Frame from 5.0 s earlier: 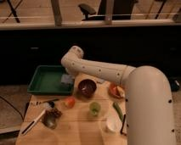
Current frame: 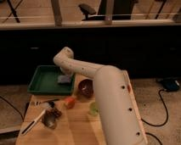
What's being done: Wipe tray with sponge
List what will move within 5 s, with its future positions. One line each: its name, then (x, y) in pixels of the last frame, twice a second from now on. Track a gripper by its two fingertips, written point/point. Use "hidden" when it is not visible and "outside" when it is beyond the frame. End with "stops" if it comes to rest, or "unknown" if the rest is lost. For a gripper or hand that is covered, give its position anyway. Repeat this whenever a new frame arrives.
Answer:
blue-grey sponge: (64, 80) (63, 80) (62, 80) (61, 80) (59, 83) (59, 87) (63, 85) (60, 83) (57, 86) (65, 85) (65, 81)
robot's right gripper: (69, 77)/(68, 77) (69, 77)/(68, 77) (69, 77)/(68, 77) (68, 77)/(67, 77) (63, 81)/(62, 80) (65, 84)/(64, 84) (70, 79)/(69, 79) (61, 79)/(60, 79) (62, 83)/(61, 83) (71, 79)/(70, 79) (67, 77)/(66, 77)

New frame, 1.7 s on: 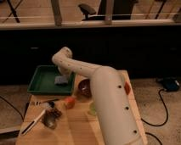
blue-grey sponge: (61, 80) (58, 85) (62, 87) (62, 83) (57, 85) (61, 86) (65, 83) (65, 81) (66, 82) (68, 82) (62, 83)
robot's right gripper: (65, 78)/(65, 78) (62, 83)/(61, 83) (69, 83)/(68, 83) (67, 77)/(66, 77) (60, 81)/(59, 81) (67, 83)/(66, 83) (72, 77)/(71, 77) (62, 79)/(61, 79) (64, 82)/(63, 82) (73, 78)/(72, 78) (67, 76)/(66, 76)

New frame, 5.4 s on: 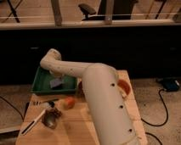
blue-grey sponge: (56, 84) (62, 83) (67, 82) (64, 81) (61, 82) stops
robot's right gripper: (60, 79)/(59, 80) (67, 82)/(66, 82) (73, 78)/(72, 78) (66, 77)/(65, 77) stops

